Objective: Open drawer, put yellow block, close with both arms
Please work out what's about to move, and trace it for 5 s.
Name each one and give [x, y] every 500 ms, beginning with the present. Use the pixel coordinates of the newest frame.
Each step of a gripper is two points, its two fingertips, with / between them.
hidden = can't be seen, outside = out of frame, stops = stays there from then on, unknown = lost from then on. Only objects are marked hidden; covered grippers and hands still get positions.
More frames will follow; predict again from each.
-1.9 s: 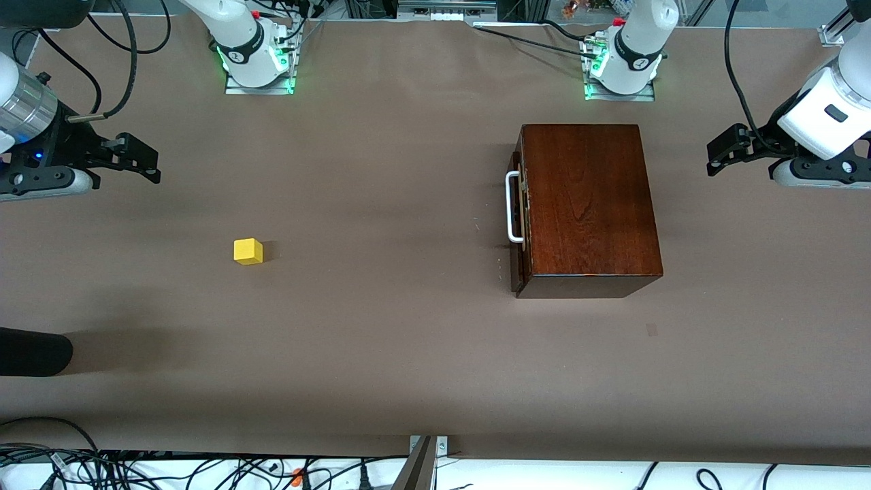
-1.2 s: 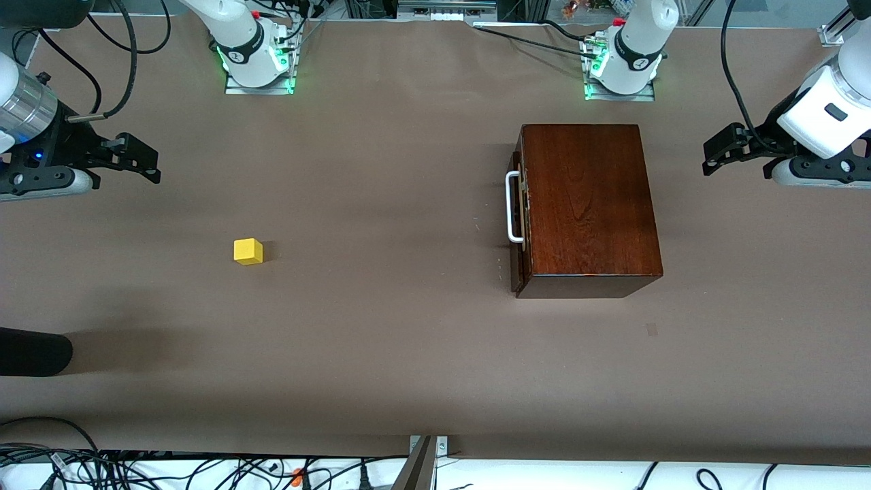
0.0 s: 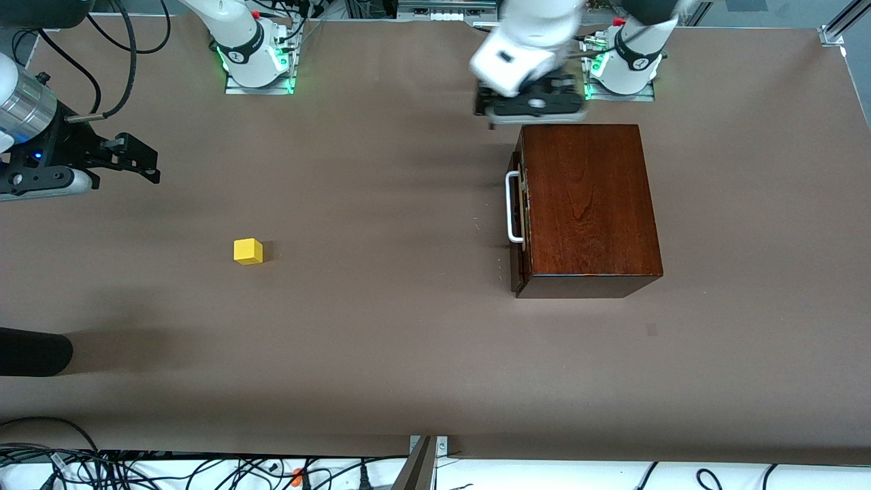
wooden drawer with white handle: [574, 208] [574, 208] [574, 208] [574, 208] [574, 208] [571, 208] [560, 208] [547, 208] [532, 208] [519, 208] [517, 208]
robot's left gripper: [493, 124]/[544, 123] [449, 159]/[492, 156] [462, 184]/[501, 181] [477, 194]/[514, 192] [477, 198]/[514, 196] [474, 200]/[510, 197] [458, 197]/[494, 195] [446, 195]/[482, 193] [433, 195]/[469, 193] [417, 192]/[453, 191] [410, 196]/[448, 195]
robot's right gripper: [100, 184]/[155, 179] [100, 184]/[155, 179] [100, 184]/[156, 179] [100, 184]/[156, 179] [100, 184]/[156, 179] [100, 184]/[156, 179] [100, 184]/[156, 179] [100, 184]/[155, 179] [100, 184]/[155, 179] [100, 191]/[156, 186] [109, 201]/[162, 197]

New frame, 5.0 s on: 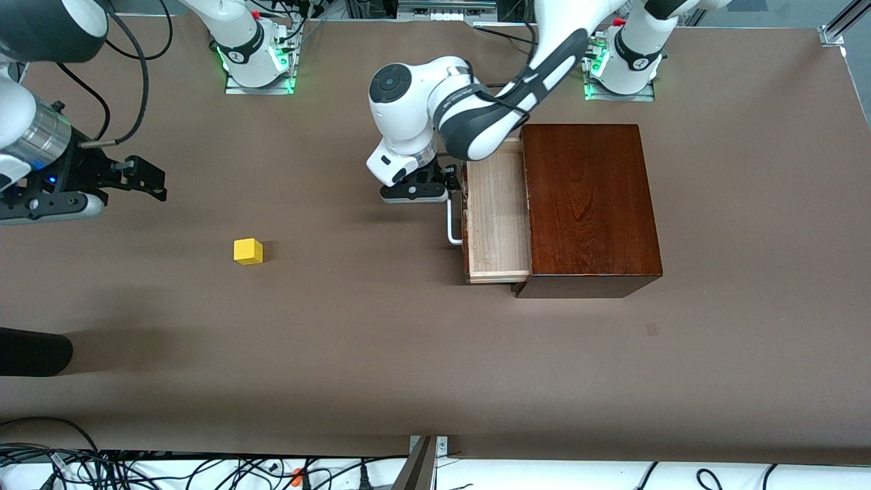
yellow block: [248, 250] [248, 250] [248, 250] [248, 250] [248, 250] [248, 250] [251, 255] [269, 258] [341, 249] [406, 222] [463, 189]
robot's left gripper: [410, 195]/[448, 194] [486, 196]/[534, 196] [636, 213]/[689, 210] [694, 218]/[748, 215] [718, 201]/[774, 203] [719, 188]/[776, 192] stops
robot's right gripper: [108, 201]/[162, 196] [139, 219]/[188, 214] [187, 250]/[230, 245] [207, 253]/[246, 248] [222, 251]/[258, 247] [230, 254]/[263, 250] [239, 255]/[259, 252] [252, 264]/[274, 256] [317, 257]/[338, 244] [410, 235]/[426, 217] [462, 196]/[472, 178]

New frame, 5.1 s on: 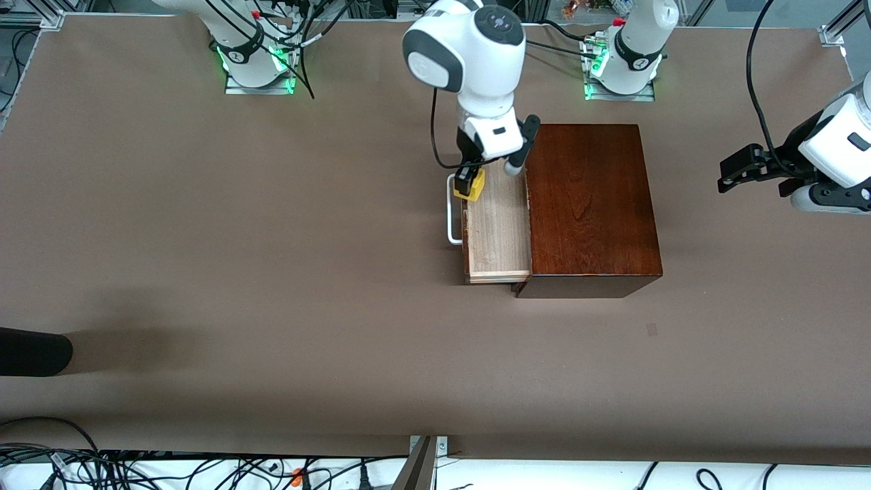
robot's left gripper: [722, 186]/[779, 190] [723, 186]/[780, 190] [723, 186]/[780, 190] [723, 186]/[780, 190] [723, 186]/[780, 190] [724, 186]/[780, 189] [724, 186]/[781, 189] [723, 187]/[780, 191] [664, 190]/[719, 201] [474, 152]/[513, 182] [426, 147]/[435, 185]
robot's right gripper: [464, 195]/[473, 176] [472, 191]/[476, 173] [483, 190]/[485, 172] [483, 198]/[484, 180] [483, 202]/[484, 184] [483, 209]/[483, 188] [486, 211]/[487, 178] [448, 195]/[460, 157] [261, 244]/[305, 203] [123, 244]/[182, 207] [77, 176]/[137, 152]

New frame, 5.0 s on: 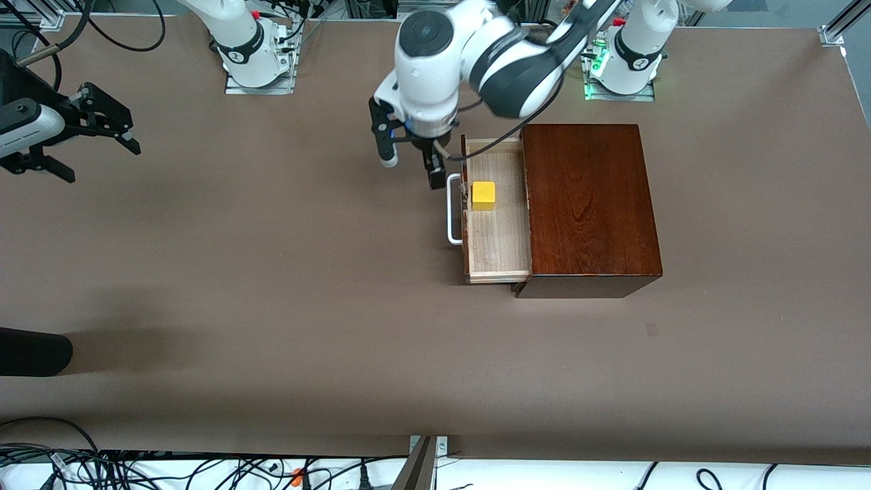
wooden drawer with white handle: [517, 208] [517, 208] [518, 208] [523, 208] [539, 208] [561, 208] [574, 208] stops
robot's left gripper: [426, 146]/[435, 184] [441, 176]/[439, 213] [451, 181]/[449, 218] [462, 175]/[462, 212] [472, 175]/[474, 211] [492, 180]/[498, 217] [514, 187]/[524, 225] [495, 187]/[518, 221] [523, 167]/[573, 185] [650, 183]/[706, 183] [711, 176]/[765, 166]
robot's right gripper: [77, 178]/[137, 152] [105, 168]/[160, 156] [107, 176]/[162, 168] [104, 179]/[160, 172] [102, 187]/[158, 180] stops

